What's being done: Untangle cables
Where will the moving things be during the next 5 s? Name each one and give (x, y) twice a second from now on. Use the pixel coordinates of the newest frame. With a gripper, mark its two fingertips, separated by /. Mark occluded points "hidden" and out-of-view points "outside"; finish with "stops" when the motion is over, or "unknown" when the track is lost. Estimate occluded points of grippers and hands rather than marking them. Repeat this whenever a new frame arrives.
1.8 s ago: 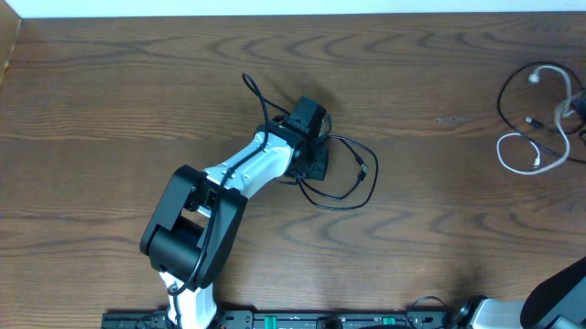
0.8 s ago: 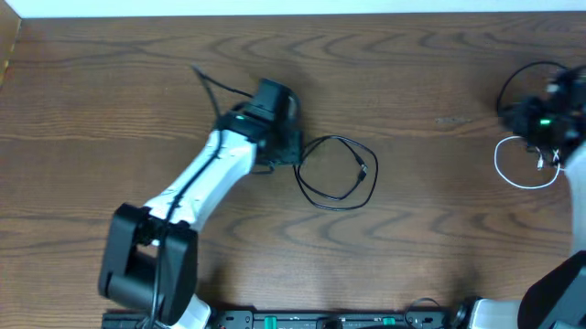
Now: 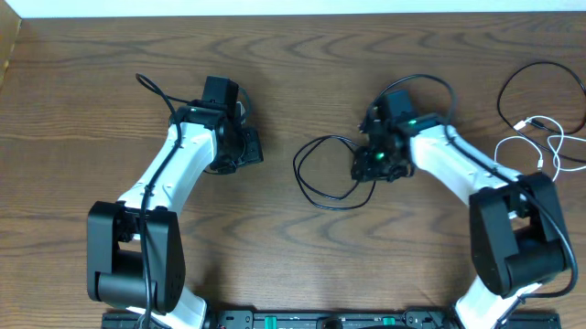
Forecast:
thin black cable: (336, 172) (336, 172) (342, 166) (380, 150) (486, 131) (509, 137) (497, 145) (494, 147) (494, 147) (497, 157) (490, 149)
robot's right gripper: (352, 175)/(368, 175) (348, 183)/(362, 182) (366, 182)/(366, 182) (454, 101)/(454, 101) outside outside (583, 99)/outside (466, 142)/(484, 147) (451, 168)/(469, 168) (460, 170)/(460, 170) (561, 103)/(561, 103)

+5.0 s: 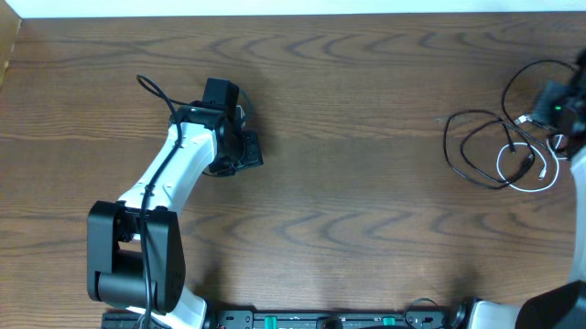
thin black cable: (490, 149) (490, 149) (490, 149) (490, 149) (490, 149) (521, 147) (553, 145) (559, 146) stops
robot's left gripper: (240, 165)/(260, 160) (240, 165)/(260, 160) (240, 165)/(260, 160) (240, 166)/(260, 161) (240, 166)/(260, 161) (240, 166)/(260, 161) (239, 166)/(260, 161) (247, 153)/(267, 148) (251, 166)/(272, 168) (213, 200)/(236, 196) (191, 197)/(235, 193)
robot's right gripper: (561, 103)/(561, 103) (549, 140)/(562, 147) (510, 169)/(525, 179) (510, 170)/(523, 180) (515, 176)/(516, 176) (549, 131)/(549, 131) outside (547, 104)/(567, 122) (440, 132)/(473, 139) (424, 173)/(468, 179) (426, 184)/(473, 187)

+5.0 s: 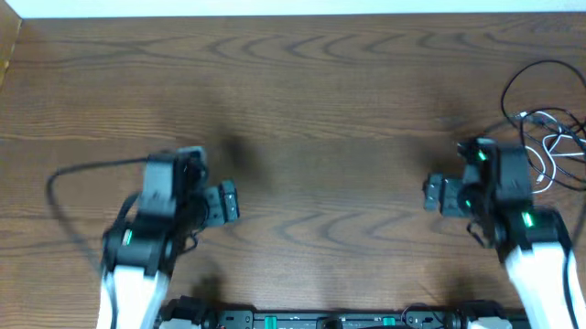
robot's left gripper: (191, 197)/(235, 193) (177, 199)/(225, 198) (177, 200)/(225, 198) (177, 200)/(225, 198) (177, 200)/(225, 198) (177, 200)/(225, 198) (177, 200)/(225, 198) (177, 200)/(225, 198) (177, 200)/(225, 198) (177, 202)/(226, 200) (184, 189)/(229, 191)
robot's right gripper: (426, 184)/(473, 187) (445, 190)/(499, 193) (442, 217)/(495, 221) (457, 177)/(513, 181) (448, 172)/(501, 171) (431, 185)/(481, 182) (427, 187)/(479, 180) (433, 185)/(486, 181) stops

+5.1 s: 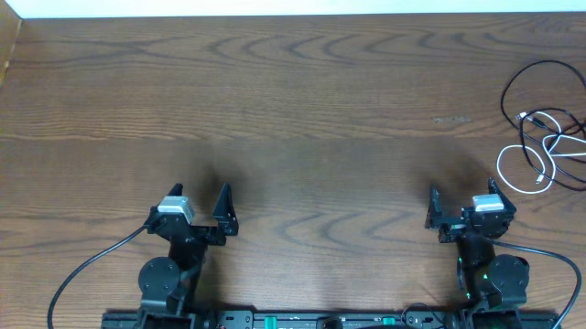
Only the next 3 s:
robot's left gripper: (182, 186)/(227, 187) (157, 182)/(204, 175) (166, 187)/(213, 183) (173, 186)/(220, 185) stops

